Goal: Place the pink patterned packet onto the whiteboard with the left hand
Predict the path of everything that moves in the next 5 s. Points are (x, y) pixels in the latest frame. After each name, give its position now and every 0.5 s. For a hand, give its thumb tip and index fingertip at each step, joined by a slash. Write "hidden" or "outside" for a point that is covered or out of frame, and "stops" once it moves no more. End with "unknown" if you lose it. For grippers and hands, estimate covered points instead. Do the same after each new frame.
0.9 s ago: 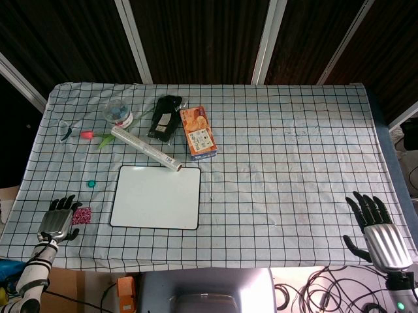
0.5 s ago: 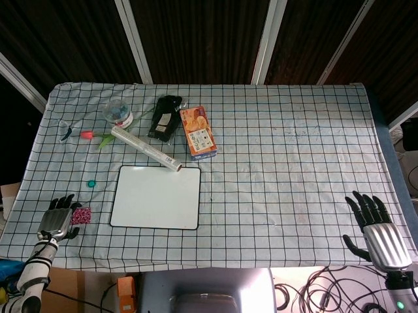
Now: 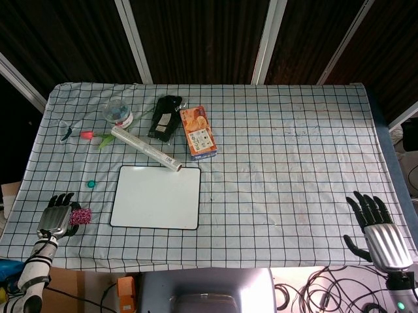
pink patterned packet: (78, 217) (78, 207) (119, 197) (146, 192) stops
round teal magnet: (91, 184) (91, 184) (91, 184) (91, 184) (91, 184) (91, 184) (91, 184) (90, 185) (92, 184) (110, 180) (139, 184)
left robot hand: (77, 224)/(80, 209) (76, 213)/(78, 201) (116, 203)/(119, 190) (142, 200)/(147, 180) (119, 194)/(122, 174) (95, 191)/(96, 177) (91, 191)/(92, 180) (91, 190)/(92, 181) (94, 188)/(94, 179) (112, 185)/(113, 176) (140, 189)/(142, 179)
right robot hand: (346, 236)/(347, 198) (346, 235)/(347, 198) (350, 235)/(354, 197) (355, 236)/(359, 197) stops

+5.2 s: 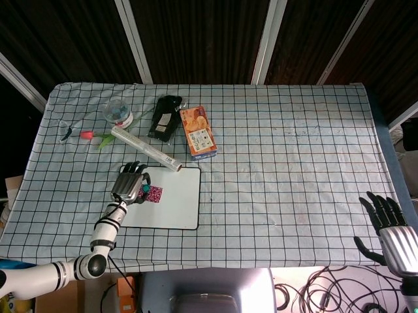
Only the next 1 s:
left robot hand: (146, 194)/(148, 184) (148, 198)/(152, 183) (122, 197)/(125, 164)

